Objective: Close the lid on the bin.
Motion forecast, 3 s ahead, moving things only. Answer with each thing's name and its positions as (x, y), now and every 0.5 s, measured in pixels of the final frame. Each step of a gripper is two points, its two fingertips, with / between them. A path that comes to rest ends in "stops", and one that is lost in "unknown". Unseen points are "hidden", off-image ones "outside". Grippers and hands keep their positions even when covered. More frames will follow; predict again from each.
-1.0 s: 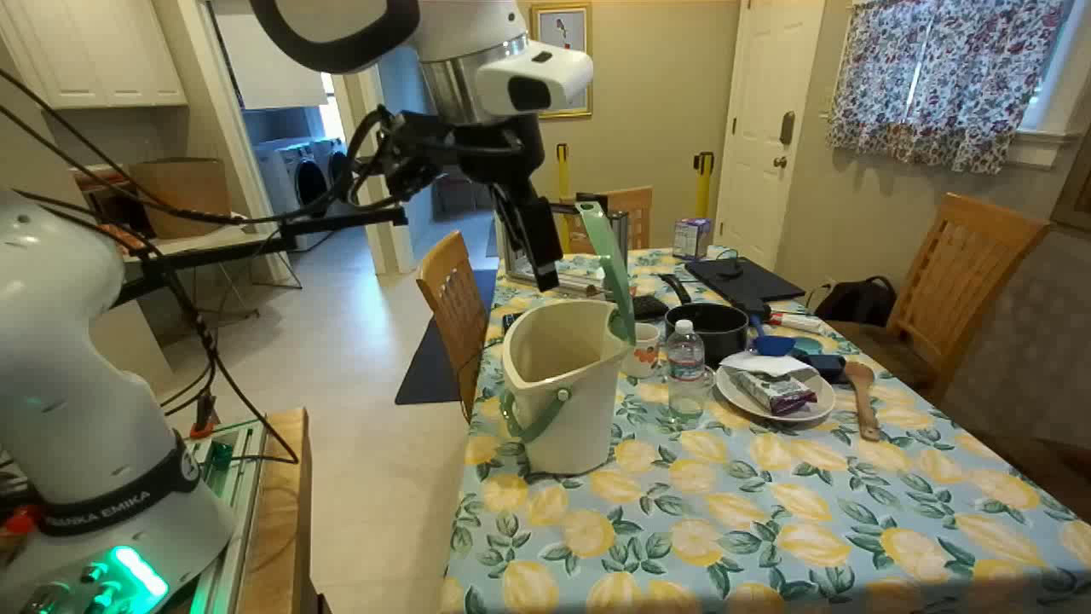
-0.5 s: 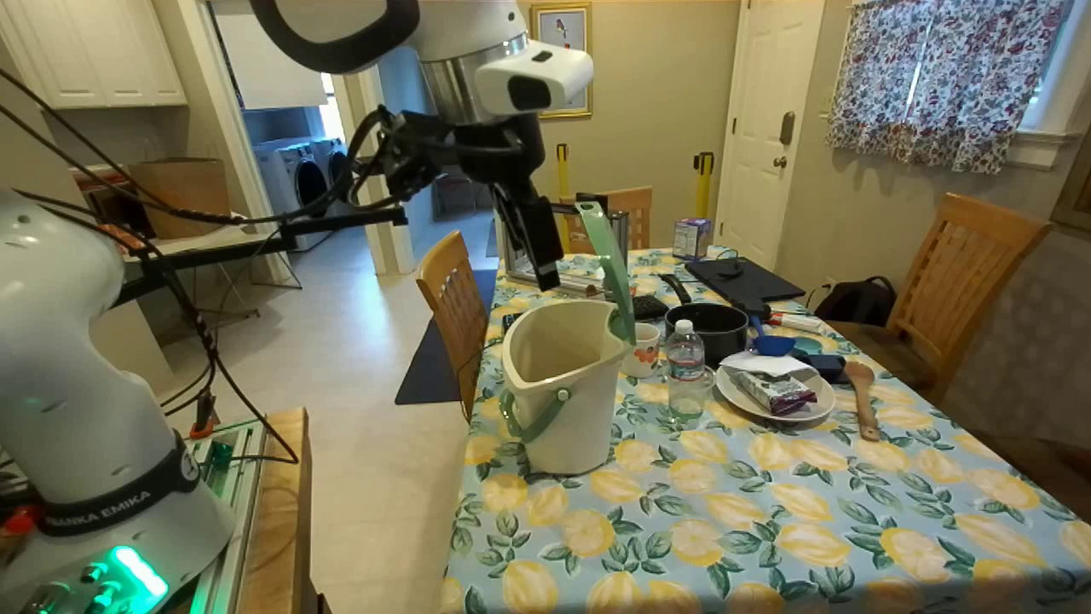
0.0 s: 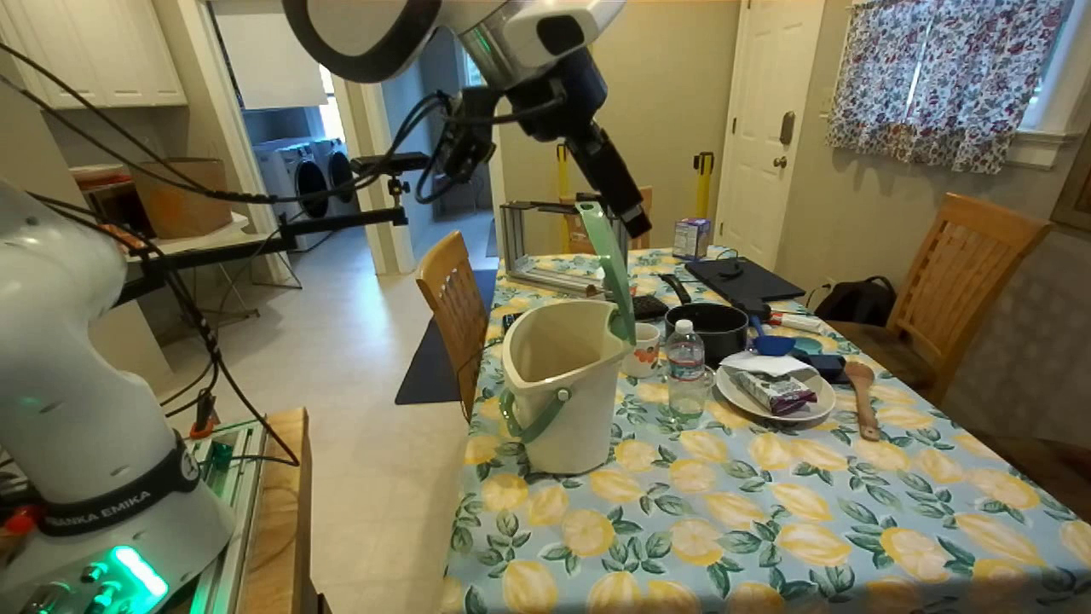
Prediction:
green bin lid: (609, 273) (609, 273) (608, 273) (600, 282) (564, 339) stops
gripper: (641, 232)/(617, 196) (681, 225)/(669, 206) (667, 240)/(667, 240) (608, 256)/(607, 255) (588, 271)/(588, 271) (609, 278)/(604, 257) (609, 284)/(597, 243)

